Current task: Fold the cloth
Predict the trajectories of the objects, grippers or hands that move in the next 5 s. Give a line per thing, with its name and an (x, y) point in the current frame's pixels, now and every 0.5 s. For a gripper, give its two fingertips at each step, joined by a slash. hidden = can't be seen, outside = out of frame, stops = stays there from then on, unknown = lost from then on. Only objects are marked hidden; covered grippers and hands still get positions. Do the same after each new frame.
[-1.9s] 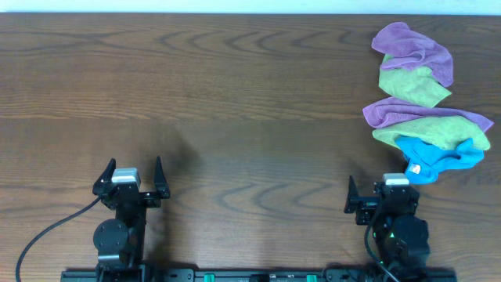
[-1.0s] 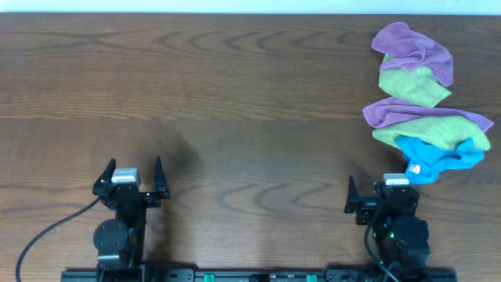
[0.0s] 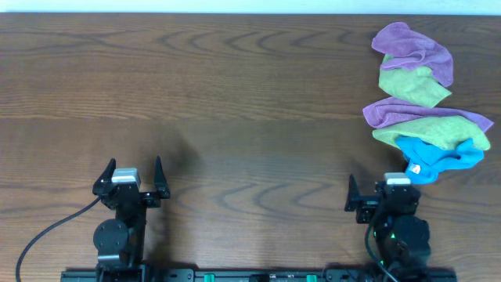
green cloth: (434, 132) (434, 132) (434, 132) (434, 132) (434, 132) (434, 132) (434, 132) (433, 132) (400, 85) (359, 57) (306, 84)
robot's right gripper: (352, 176)/(395, 174) (364, 149)/(403, 156) (380, 98)/(414, 117) (414, 76)/(449, 97) (408, 122)/(441, 145) (432, 129)/(460, 150) (432, 138)/(441, 145) (438, 140)/(438, 140) (445, 74)/(445, 74) (349, 22)/(349, 22) (359, 40)/(359, 40)

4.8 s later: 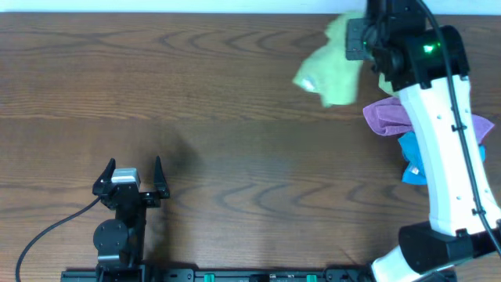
green cloth: (333, 67) (267, 109) (232, 134) (233, 140) (233, 140) (233, 140) (233, 140) (233, 140) (233, 140) (237, 139) (250, 136)
robot's right gripper: (374, 35)/(374, 35) (287, 59)/(289, 59) (302, 73)/(346, 69) (244, 134)/(263, 119) (259, 179)/(278, 156) (234, 192)/(247, 171) (238, 187)/(247, 173) (241, 187)/(246, 177) (248, 173)/(248, 173) (282, 134)/(282, 134) (326, 131)/(353, 131)

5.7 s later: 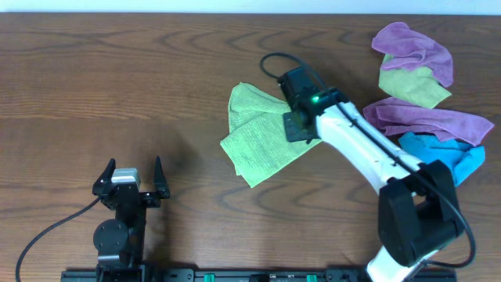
robot's right gripper: (303, 130)/(303, 130) (270, 156)/(270, 156) (256, 178)/(256, 178) (257, 179)/(257, 179) (254, 178)/(254, 178) (248, 185)/(248, 185) (251, 187)/(251, 187) (252, 183)/(252, 183) (254, 179)/(254, 179) (257, 182)/(257, 182) (305, 181)/(305, 181)

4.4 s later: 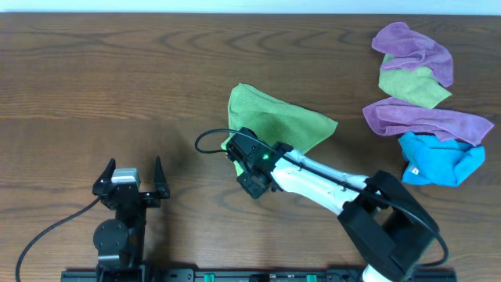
green cloth: (272, 131) (278, 131) (286, 135) stops
robot's left gripper: (116, 160)/(158, 158) (116, 160)/(158, 158) (116, 160)/(158, 158) (116, 160)/(158, 158) (113, 160)/(156, 158) (127, 163)/(156, 154) (139, 160)/(161, 153) (160, 142)/(188, 140) (207, 69)/(239, 75) (248, 68)/(267, 74) (251, 82)/(251, 82)
robot's right gripper: (256, 181)/(256, 181) (295, 182)/(295, 182) (332, 186)/(332, 186) (337, 189)/(337, 189) (335, 149)/(367, 149) (347, 188)/(393, 185) (344, 190)/(390, 185) (337, 174)/(383, 166) (347, 163)/(391, 160) (353, 158)/(397, 159) (354, 160)/(397, 161)

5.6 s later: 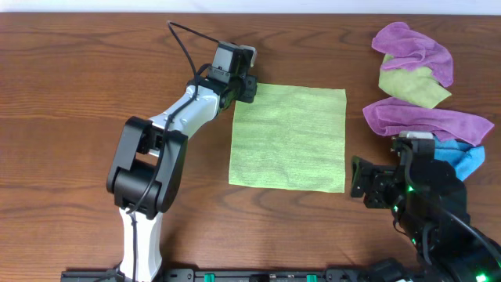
green cloth: (288, 137) (288, 137) (281, 131) (257, 118) (252, 115) stops
robot's left gripper: (251, 83)/(251, 83) (250, 90)/(251, 91) (238, 87)/(239, 87) (204, 82)/(204, 82) (203, 74)/(204, 74) (185, 95)/(186, 95) (203, 148)/(203, 148) (194, 172)/(202, 168) (195, 170)/(210, 162) (201, 169)/(216, 162) (206, 169)/(218, 161)
robot's right gripper: (354, 159)/(397, 161) (354, 159)/(397, 161) (354, 159)/(398, 161) (360, 157)/(405, 161) (346, 139)/(385, 139) (325, 114)/(350, 116) (314, 131)/(337, 130) (315, 132)/(337, 130) (312, 137)/(333, 135) (312, 144)/(330, 143) (308, 147)/(324, 147)

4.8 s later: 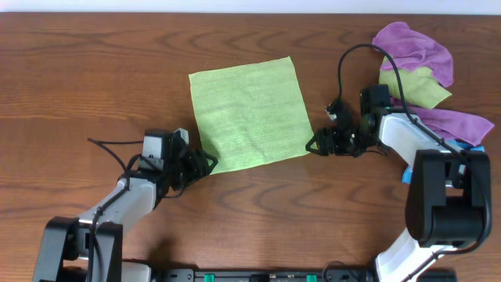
robot's left gripper: (203, 169)/(217, 161) (205, 173)/(216, 165) (212, 169)/(222, 162) (214, 171)/(222, 165) (213, 174)/(221, 168) (213, 175)/(217, 171) (212, 175)/(218, 171) (213, 174)/(218, 170) (213, 174)/(218, 170) (213, 173)/(213, 173) (213, 154)/(213, 154)
robot's right gripper: (308, 148)/(324, 149) (308, 147)/(324, 147) (307, 147)/(323, 148) (306, 147)/(316, 146) (308, 147)/(319, 146) (305, 144)/(312, 145) (306, 148)/(314, 150) (312, 146)/(320, 148) (307, 146)/(315, 148) (312, 150)/(312, 150) (315, 146)/(315, 146)

